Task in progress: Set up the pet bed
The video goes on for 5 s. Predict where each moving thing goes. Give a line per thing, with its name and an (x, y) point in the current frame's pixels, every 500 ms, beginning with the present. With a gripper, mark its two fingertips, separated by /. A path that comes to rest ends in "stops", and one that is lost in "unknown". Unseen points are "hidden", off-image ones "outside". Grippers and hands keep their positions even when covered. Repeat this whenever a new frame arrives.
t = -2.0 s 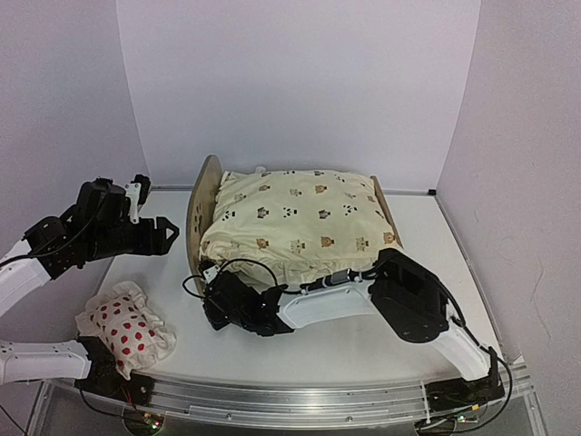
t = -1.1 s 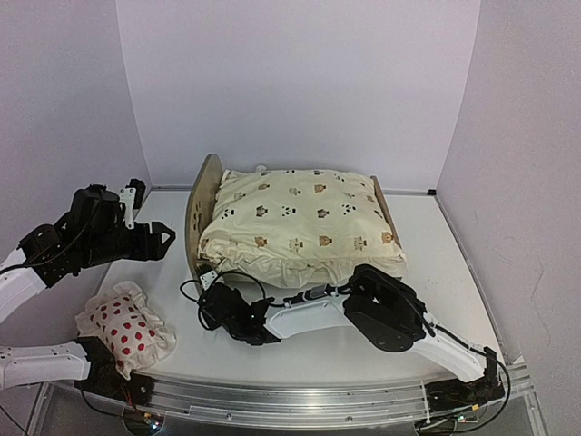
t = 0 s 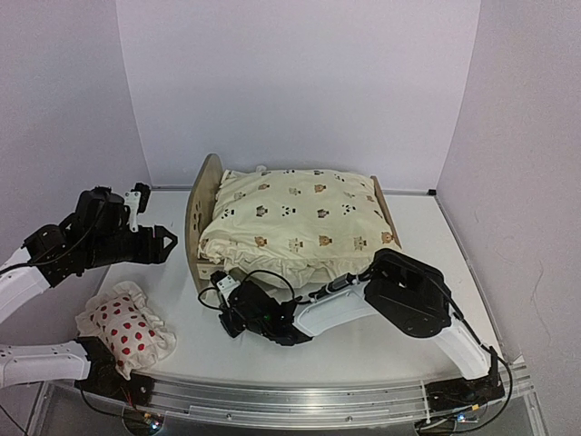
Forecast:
robot's left gripper: (151, 239)/(176, 240) (171, 256)/(192, 255) (182, 277)/(200, 275) (189, 278)/(206, 276) (189, 278)/(206, 276) (188, 280)/(205, 278) (211, 326)/(232, 329) (220, 343)/(240, 347) (235, 343)/(235, 343) (211, 322)/(211, 322) (203, 322)/(203, 322)
robot's right gripper: (223, 308)/(223, 308) (228, 331)/(228, 331) (236, 352)/(236, 352) (237, 370)/(237, 370) (234, 377)/(238, 371) (241, 359)/(252, 344) (282, 314)/(297, 301) (290, 316)/(304, 303) (288, 317)/(303, 304) (247, 316)/(262, 301) (221, 302)/(236, 288)

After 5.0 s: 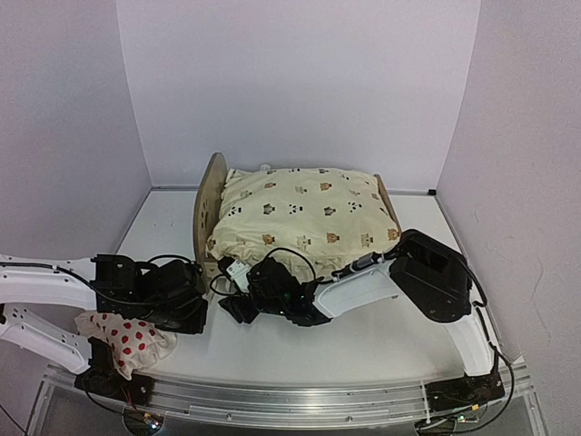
robot's left gripper: (203, 322)/(203, 322) (199, 316)/(199, 316) (193, 312)/(193, 312) (188, 301)/(188, 301) (204, 310)/(204, 310) (220, 318)/(220, 318) (240, 324)/(240, 324) (264, 319)/(265, 319) (264, 335)/(265, 335) (249, 347)/(261, 349) (223, 334)/(245, 338)
robot's right gripper: (221, 302)/(236, 288) (217, 311)/(217, 311) (187, 323)/(187, 323) (177, 310)/(177, 310) (221, 331)/(222, 330) (233, 330)/(245, 317) (246, 315)/(257, 304) (267, 303)/(279, 292) (269, 306)/(281, 295) (269, 310)/(281, 298) (262, 307)/(273, 295)

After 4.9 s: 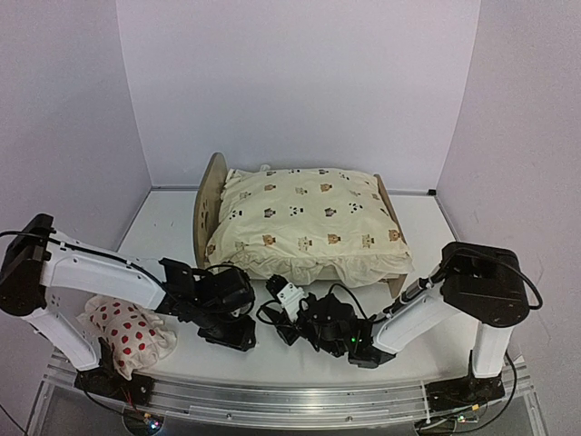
wooden pet bed frame: (299, 230) (299, 230) (299, 230) (299, 230) (299, 230) (299, 230) (303, 230) (307, 230) (310, 230) (313, 230) (316, 230)
cream bear-print cushion with ties: (307, 226) (307, 226) (307, 226) (307, 226) (307, 226) (307, 226) (310, 226) (314, 224) (317, 224) (320, 223) (324, 223)
robot's left gripper: (234, 340)/(254, 345) (188, 317)/(207, 317) (188, 318)/(202, 317) (194, 322)/(205, 321) (199, 324)/(202, 324) (200, 317)/(200, 317) (204, 293)/(205, 293) (212, 287)/(212, 287) (218, 286)/(218, 286) (221, 285)/(222, 285) (225, 285)/(225, 285)
robot's right gripper: (263, 307)/(274, 295) (260, 308)/(272, 296) (259, 309)/(271, 297) (259, 309)/(271, 297) (256, 308)/(268, 296) (254, 304)/(266, 292) (253, 285)/(259, 280) (244, 302)/(249, 296) (237, 301)/(243, 291) (232, 302)/(239, 291) (228, 296)/(234, 288)

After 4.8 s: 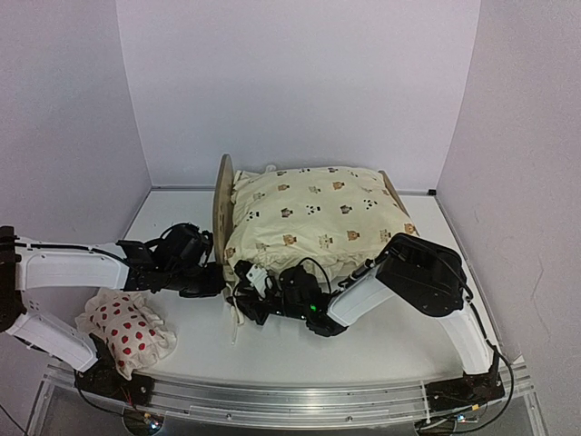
wooden pet bed frame: (314, 230) (321, 230) (327, 230) (331, 230) (334, 229) stops
cream bear-print cushion with ties: (321, 223) (328, 223) (334, 223) (338, 223) stops
robot's left gripper: (225, 285)/(225, 285) (225, 286)/(228, 285) (220, 302)/(240, 303) (227, 321)/(246, 325) (234, 333)/(246, 336) (243, 337)/(243, 337) (241, 325)/(241, 325) (233, 323)/(234, 323) (212, 308)/(213, 308) (218, 317)/(218, 317) (216, 320)/(219, 320)
robot's right gripper: (229, 299)/(236, 289) (231, 290)/(231, 290) (246, 297)/(246, 297) (256, 296)/(256, 296) (259, 292)/(259, 292) (261, 292)/(261, 292) (283, 289)/(283, 289) (301, 262)/(301, 262) (292, 220)/(292, 220) (317, 190)/(317, 190) (321, 199)/(321, 199)

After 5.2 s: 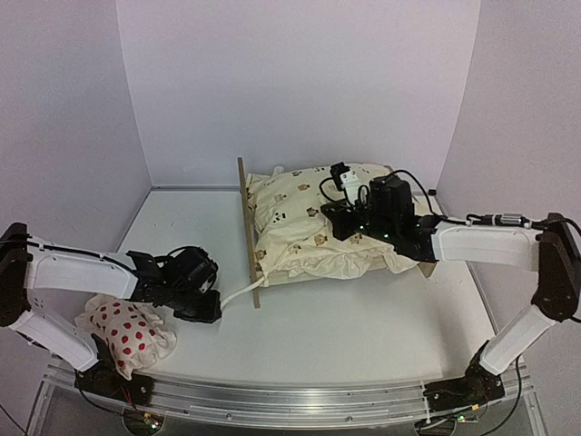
wooden pet bed frame: (337, 229) (337, 229) (337, 229) (331, 227) (315, 226) (279, 229) (273, 231) (274, 231) stops
cream bear-print cushion with ties: (342, 222) (342, 222) (342, 222) (337, 221) (321, 221) (287, 227) (281, 229) (282, 229) (284, 228) (286, 226) (289, 224)
robot's left gripper: (215, 314)/(220, 314) (227, 273)/(244, 274) (237, 257)/(262, 258) (242, 252)/(260, 253) (222, 238)/(235, 238) (170, 235)/(187, 235) (169, 229)/(192, 229) (172, 229)/(194, 230) (175, 229)/(195, 229) stops
robot's right gripper: (323, 209)/(323, 209) (335, 262)/(344, 259) (369, 239)/(401, 233) (416, 209)/(444, 218) (395, 220)/(415, 232) (355, 244)/(378, 250) (386, 263)/(414, 261) (384, 280)/(404, 273) (380, 282)/(395, 275) (384, 265)/(384, 265) (398, 231)/(398, 231)

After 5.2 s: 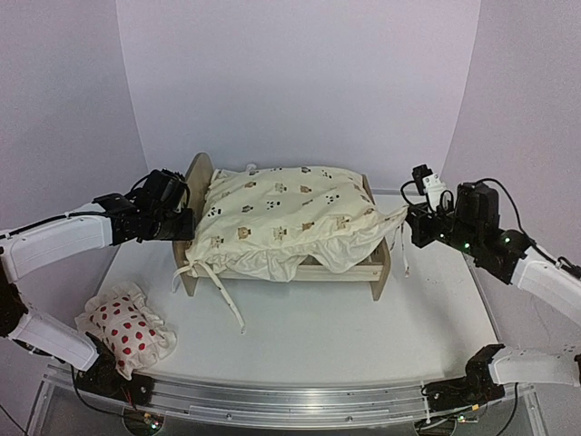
wooden pet bed frame: (279, 229) (277, 229) (276, 229) (243, 225) stops
cream bear-print cushion with ties: (290, 223) (287, 225) (285, 227) (254, 225) (251, 223) stops
robot's left gripper: (179, 225)/(194, 225) (179, 224)/(197, 224) (170, 220)/(182, 221) (139, 208)/(153, 206) (130, 166)/(159, 155) (244, 188)/(269, 196) (278, 212)/(300, 225) (291, 217)/(316, 236) (312, 240)/(330, 261) (318, 248)/(318, 248) (302, 230)/(302, 230)
robot's right gripper: (403, 211)/(403, 211) (393, 240)/(409, 236) (393, 238)/(414, 238) (378, 243)/(398, 244) (373, 263)/(387, 265) (365, 307)/(377, 307) (354, 326)/(367, 324) (355, 318)/(356, 318) (367, 295)/(367, 295) (380, 275)/(380, 275) (355, 239)/(355, 239)

